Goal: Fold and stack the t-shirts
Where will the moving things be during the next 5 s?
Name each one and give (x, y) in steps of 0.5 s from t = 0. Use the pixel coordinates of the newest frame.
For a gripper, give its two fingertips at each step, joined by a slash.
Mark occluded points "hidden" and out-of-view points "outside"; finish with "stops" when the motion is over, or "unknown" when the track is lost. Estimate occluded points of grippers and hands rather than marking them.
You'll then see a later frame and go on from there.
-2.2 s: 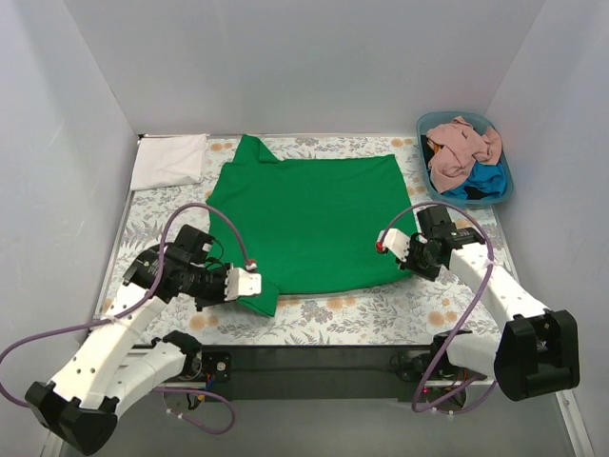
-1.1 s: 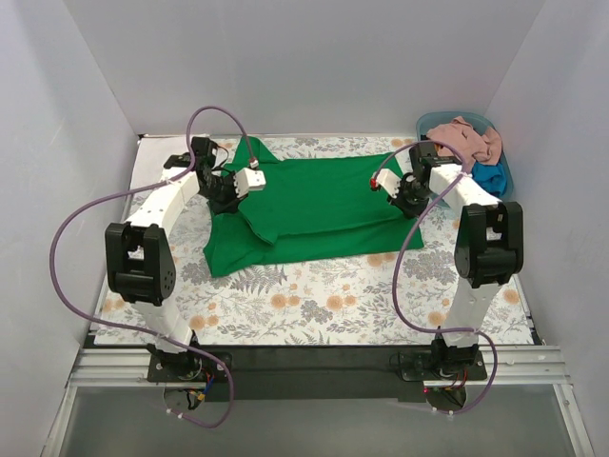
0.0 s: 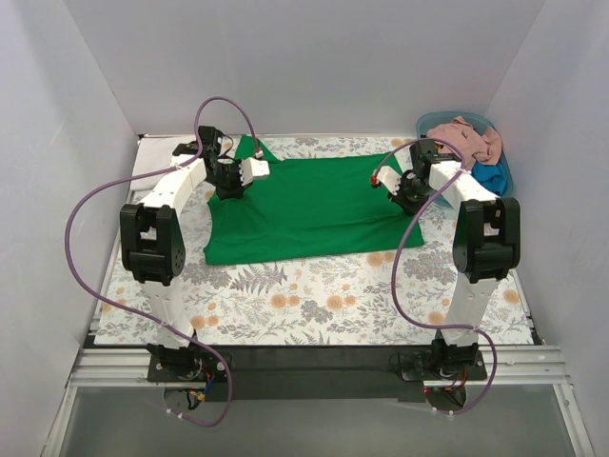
green t-shirt: (310, 206) (310, 206) (310, 206) (310, 205) (310, 205) (310, 205) (311, 213) (311, 229) (310, 236) stops
robot's left gripper: (242, 195)/(242, 197) (241, 199)/(242, 201) (239, 195)/(240, 198) (236, 196)/(236, 198) (232, 193)/(235, 201) (216, 210)/(226, 215) (218, 250)/(223, 252) (209, 265)/(218, 268) (254, 218)/(262, 222) (268, 230)/(277, 236) (270, 234)/(277, 239)
robot's right gripper: (408, 214)/(408, 214) (408, 216)/(408, 216) (409, 216)/(409, 216) (408, 212)/(408, 212) (407, 216)/(412, 205) (405, 214)/(411, 209) (403, 232)/(406, 230) (407, 269)/(412, 264) (398, 245)/(402, 242) (397, 251)/(401, 249) (397, 255)/(401, 252)

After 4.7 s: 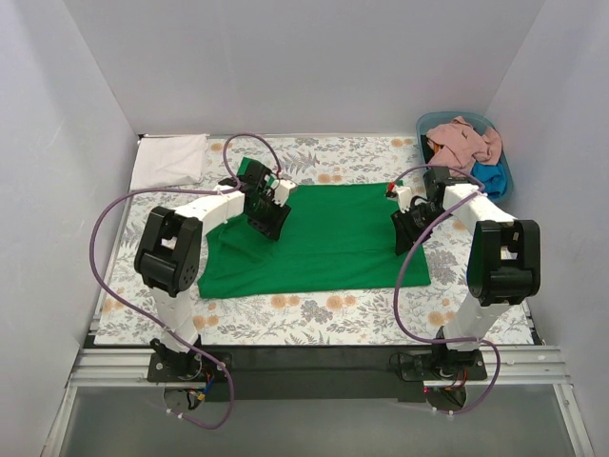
green t-shirt: (310, 236) (310, 236) (310, 236) (310, 236) (310, 236) (308, 244) (305, 250) stops
robot's left gripper: (268, 232)/(278, 238) (271, 234)/(277, 238) (277, 234)/(278, 235) (282, 231)/(286, 235) (234, 220)/(241, 223) (223, 271)/(230, 273) (217, 198)/(229, 202) (221, 186)/(234, 187) (221, 195)/(234, 195) (222, 193)/(235, 193) (233, 190)/(235, 190)
robot's right gripper: (396, 253)/(401, 250) (397, 255)/(401, 252) (397, 255)/(401, 252) (396, 255)/(401, 252) (394, 252)/(398, 249) (394, 270)/(399, 266) (383, 212)/(391, 206) (390, 198)/(402, 193) (392, 196)/(404, 192) (393, 196)/(393, 196) (393, 196)/(393, 196)

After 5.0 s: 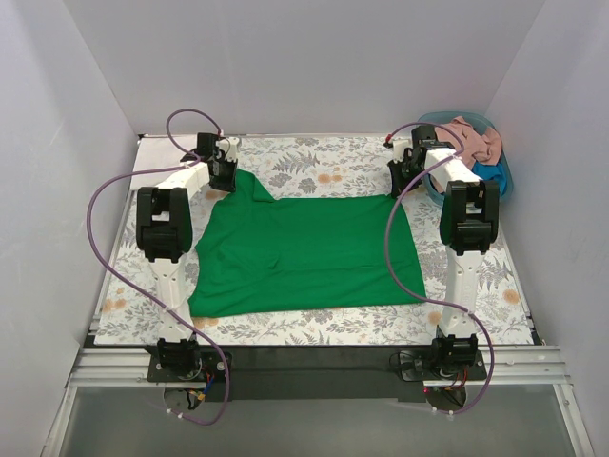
green t-shirt: (305, 250) (305, 250) (306, 250) (307, 256) (308, 267) (308, 271) stops
robot's left gripper: (233, 190)/(235, 190) (231, 189)/(232, 189) (226, 186)/(228, 187) (217, 199)/(219, 200) (213, 224)/(215, 225) (214, 257)/(216, 258) (212, 247)/(214, 248) (212, 272)/(214, 273) (213, 260)/(222, 265) (217, 251)/(227, 255) (208, 255)/(219, 260)
robot's right gripper: (393, 196)/(393, 196) (396, 191)/(396, 191) (400, 191)/(400, 191) (405, 202)/(405, 202) (408, 219)/(408, 219) (407, 237)/(407, 237) (410, 233)/(410, 233) (410, 252)/(410, 252) (410, 241)/(419, 235) (399, 254)/(402, 252) (402, 263)/(405, 261)

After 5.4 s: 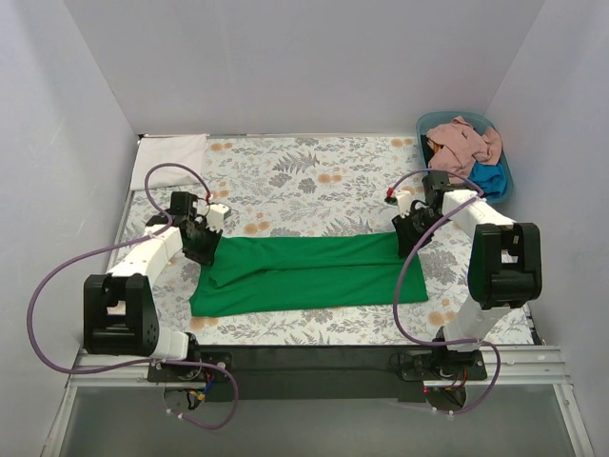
robot's left gripper: (210, 261)/(213, 263) (212, 272)/(215, 274) (198, 264)/(207, 265) (204, 264)/(213, 263) (204, 263)/(214, 263) (202, 263)/(212, 263) (207, 262)/(209, 262) (207, 264)/(209, 265) (212, 283)/(213, 284) (213, 286)/(214, 287) (218, 275)/(220, 275)
robot's right gripper: (399, 256)/(403, 253) (384, 246)/(389, 242) (297, 226)/(302, 221) (258, 243)/(264, 238) (254, 250)/(258, 245) (253, 250)/(254, 249) (252, 250)/(252, 250) (257, 254)/(257, 254) (266, 272)/(266, 272) (267, 279)/(267, 278) (273, 284)/(273, 284)

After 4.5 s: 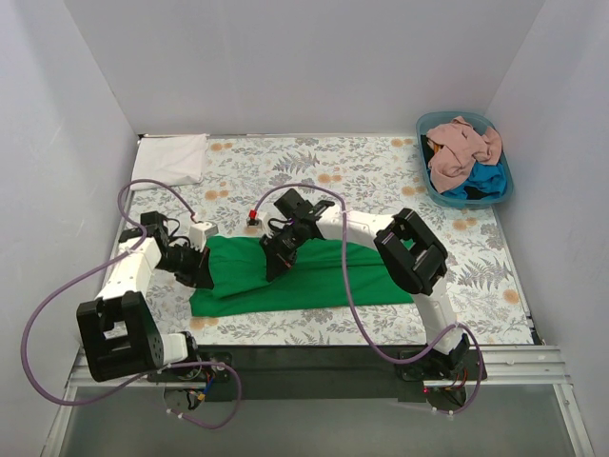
robot's left gripper: (213, 285)/(214, 286) (219, 275)/(220, 275) (219, 266)/(220, 267) (211, 250)/(222, 253) (215, 263)/(223, 265) (214, 265)/(222, 266) (215, 258)/(225, 260) (258, 246)/(262, 249) (285, 275)/(287, 276) (270, 254)/(274, 257) (239, 273)/(243, 275)
robot's right gripper: (267, 279)/(268, 278) (273, 284)/(274, 284) (274, 276)/(274, 276) (296, 254)/(302, 246) (362, 253)/(368, 247) (394, 261)/(395, 259) (405, 266)/(405, 266) (406, 265)/(406, 265) (405, 273)/(405, 273) (397, 258)/(397, 258) (392, 278)/(392, 278)

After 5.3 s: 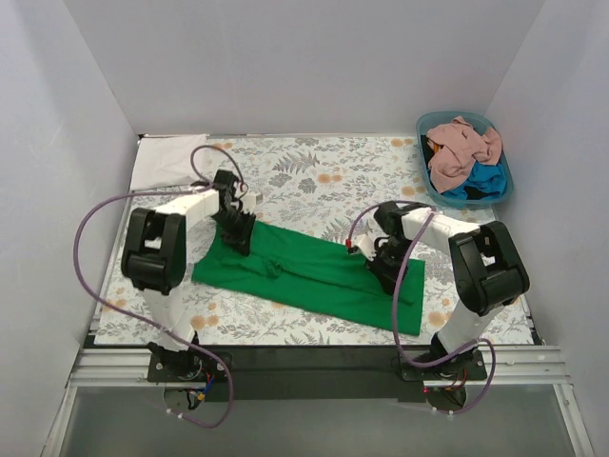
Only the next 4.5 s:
green t-shirt: (312, 275) (307, 248) (306, 245) (301, 244) (301, 244) (301, 242) (300, 223) stops
robot's left gripper: (245, 253)/(249, 254) (277, 180)/(285, 183) (266, 201)/(273, 203) (285, 188)/(292, 190) (266, 188)/(276, 189) (274, 234)/(279, 233) (276, 213)/(282, 211) (242, 168)/(264, 182) (249, 251)/(260, 277) (267, 294)/(269, 313)
robot's right gripper: (387, 294)/(387, 294) (326, 282)/(326, 282) (334, 295)/(334, 295) (305, 298)/(306, 294) (307, 213)/(309, 211) (311, 224)/(312, 223) (314, 198)/(318, 196) (323, 171)/(339, 149) (345, 281)/(346, 250) (341, 300)/(337, 281)

